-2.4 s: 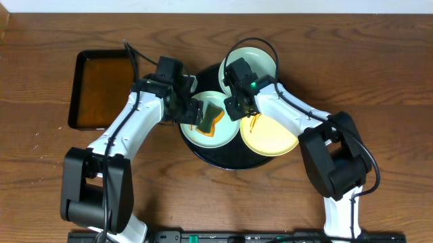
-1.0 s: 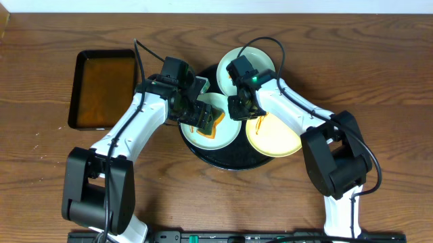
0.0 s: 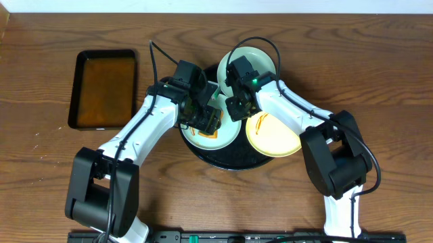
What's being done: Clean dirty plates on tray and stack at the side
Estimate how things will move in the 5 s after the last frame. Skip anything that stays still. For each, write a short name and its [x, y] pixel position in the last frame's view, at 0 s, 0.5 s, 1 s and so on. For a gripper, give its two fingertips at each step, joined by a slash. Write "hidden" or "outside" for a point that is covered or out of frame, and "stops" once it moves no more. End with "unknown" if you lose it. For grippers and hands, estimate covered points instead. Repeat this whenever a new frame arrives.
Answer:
orange and green sponge: [210, 122] [212, 123] [214, 123] [214, 122] [203, 122] [205, 120] [203, 122] [203, 124] [200, 124] [200, 121] [211, 115]
robot's left gripper: [201, 118]/[220, 126] [202, 124]/[219, 129] [209, 125]/[218, 128] [215, 122]/[216, 122] [197, 123]/[198, 123] [197, 120]/[198, 120] [198, 122]/[199, 122] [191, 124]/[192, 124] [203, 128]/[204, 128] [185, 123]/[186, 123] [210, 115]/[211, 114]

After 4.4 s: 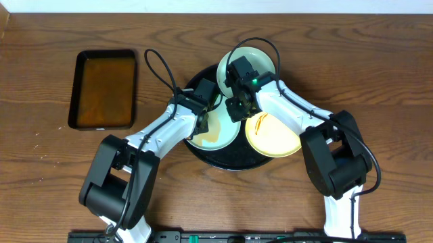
orange and green sponge: [197, 124] [213, 113] [201, 117] [192, 114] [194, 125] [149, 113] [113, 103] [108, 104] stops
pale green plate: [211, 122] [212, 122] [211, 123] [210, 124] [210, 124] [209, 123] [210, 119] [224, 103] [221, 100] [222, 98] [218, 99]
robot's left gripper: [184, 126]/[185, 126] [210, 114]/[211, 113] [184, 121]/[185, 121] [189, 113]/[190, 112] [194, 130]/[195, 130] [159, 96]/[161, 96] [104, 99]/[105, 98] stops
robot's right gripper: [238, 113]/[238, 113] [238, 113]/[238, 113] [237, 113]/[237, 113] [237, 114]/[237, 114] [237, 114]/[237, 114] [236, 115]/[236, 115] [234, 105]/[234, 105] [239, 78]/[239, 78] [224, 88]/[232, 81] [242, 88]/[259, 83] [241, 93]/[247, 91]

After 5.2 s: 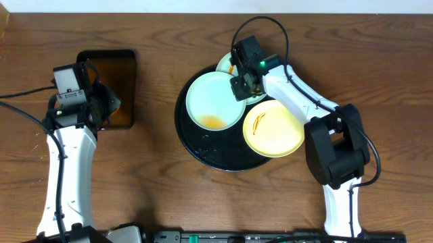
pale green plate: [216, 101] [216, 92] [220, 88] [221, 90] [245, 83] [279, 79] [310, 81] [316, 80] stops
pale green plate: [244, 76] [244, 76] [244, 76] [244, 76] [244, 76] [244, 76] [244, 76] [244, 76] [244, 76] [234, 80] [220, 90]
robot's right gripper: [242, 90]/[242, 90] [245, 71]/[245, 71] [233, 72]/[233, 72] [237, 67]/[237, 67] [250, 77]/[250, 77] [356, 78]/[356, 78] [343, 92]/[358, 101] [267, 75]/[297, 76] [254, 81]/[275, 82] [253, 83]/[265, 84] [238, 92]/[246, 92]

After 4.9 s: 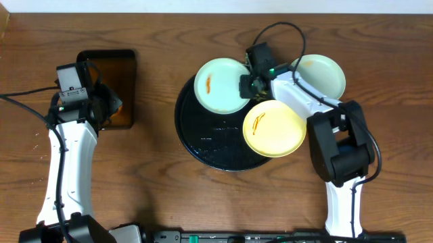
orange and green sponge: [111, 105] [120, 98] [169, 95] [210, 100] [204, 99] [198, 98] [196, 103] [199, 108] [207, 104] [208, 115] [196, 112]
pale green plate: [223, 86] [208, 106] [207, 107] [206, 109] [207, 109] [207, 109] [209, 110] stops
robot's left gripper: [107, 103]/[108, 102] [117, 101]/[118, 100] [168, 98]/[169, 97] [208, 102]/[209, 102] [192, 112]/[194, 111] [184, 101]/[185, 101] [203, 105]/[204, 105] [185, 108]/[187, 108] [213, 107]/[214, 106] [199, 120]/[201, 119] [184, 106]/[185, 106]
robot's right gripper: [241, 90]/[251, 91] [234, 103]/[234, 103] [234, 108]/[234, 108] [233, 112]/[233, 112] [234, 112]/[234, 112] [234, 112]/[234, 112] [241, 114]/[241, 114] stops

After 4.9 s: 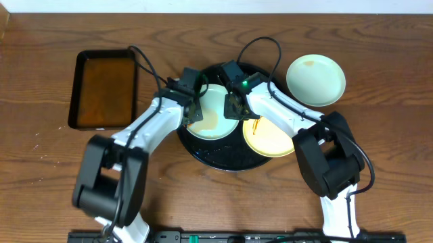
orange and green sponge: [193, 113] [206, 107] [196, 118] [173, 98] [118, 103] stops
pale green plate: [211, 111] [212, 112] [210, 112] [210, 113] [215, 102] [217, 101] [219, 98] [226, 88] [231, 86] [233, 91] [228, 92]
yellow plate: [275, 129] [275, 129] [275, 129] [275, 129] [275, 129] [275, 129] [275, 129] [275, 129] [273, 132] [271, 138] [271, 136]
robot's left gripper: [183, 114]/[184, 113] [204, 108]/[205, 108] [184, 120]/[185, 120] [165, 92]/[166, 92] [110, 102]/[111, 101] stops
robot's right gripper: [240, 114]/[240, 114] [241, 113]/[241, 113] [240, 114]/[240, 114] [239, 112]/[239, 112] [238, 87]/[238, 87] [242, 62]/[243, 62] [239, 89]/[255, 88] [241, 93]/[241, 93] [251, 54]/[251, 54] [247, 63]/[270, 60] [242, 93]/[257, 95]

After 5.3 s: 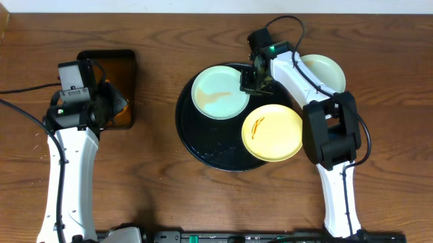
orange and green sponge: [116, 101] [116, 101] [116, 101] [116, 101] [116, 101] [116, 101] [116, 101] [116, 101] [116, 101] [131, 100] [170, 98]
pale green plate: [221, 92] [224, 75] [228, 65] [239, 61] [296, 60] [317, 80] stops
yellow plate: [273, 133] [272, 128] [272, 125] [272, 125] [272, 125] [272, 125] [272, 125] [270, 125] [262, 123] [249, 119] [239, 113]
robot's left gripper: [112, 102]/[113, 101] [112, 102]/[113, 101] [112, 102]/[113, 101] [112, 102]/[113, 101] [112, 102]/[113, 101] [112, 102]/[113, 101] [112, 102]/[113, 101] [112, 103]/[113, 102] [112, 102]/[113, 101] [114, 102]/[115, 101] [146, 98]/[147, 97]
robot's right gripper: [247, 92]/[247, 92] [247, 84]/[247, 84] [262, 59]/[262, 59] [255, 57]/[255, 57] [339, 62]/[339, 62] [341, 75]/[359, 86] [288, 99]/[319, 106] [280, 134]/[307, 140] [285, 136]/[285, 136] [269, 104]/[269, 104] [258, 108]/[258, 108]

